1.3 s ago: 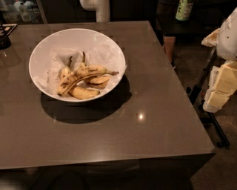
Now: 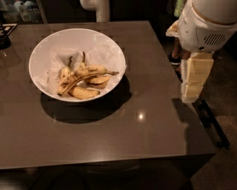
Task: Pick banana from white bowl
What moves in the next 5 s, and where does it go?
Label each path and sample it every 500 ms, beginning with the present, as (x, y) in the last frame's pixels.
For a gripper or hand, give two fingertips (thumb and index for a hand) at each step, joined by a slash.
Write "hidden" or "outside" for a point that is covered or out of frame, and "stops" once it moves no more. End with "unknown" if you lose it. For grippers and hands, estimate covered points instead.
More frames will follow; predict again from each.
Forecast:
robot gripper: (188, 101)/(167, 34) (182, 98)/(156, 32) (167, 89)/(138, 27) (148, 79)/(114, 24) (142, 78)/(106, 25) (137, 76)/(99, 25) (120, 71)/(78, 27) (113, 74)/(72, 30) (104, 76)/(70, 41) (100, 80)/(72, 51) (95, 85)/(74, 62)

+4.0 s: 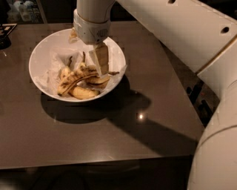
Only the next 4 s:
brown-spotted banana: (84, 75) (84, 75) (84, 75) (84, 75) (84, 76) (86, 74) (88, 73) (89, 74) (93, 81)
robot gripper: (104, 76)/(70, 41) (100, 80)/(72, 51) (95, 85)/(74, 62) (91, 86)/(75, 69) (88, 81)/(77, 71) (90, 80)/(80, 69) (91, 78)/(80, 67) (93, 79)/(81, 67) (96, 88)/(85, 74)
human hand: outside outside outside (87, 5)/(87, 9) (175, 15)/(186, 20) (199, 16)/(209, 20) outside outside outside

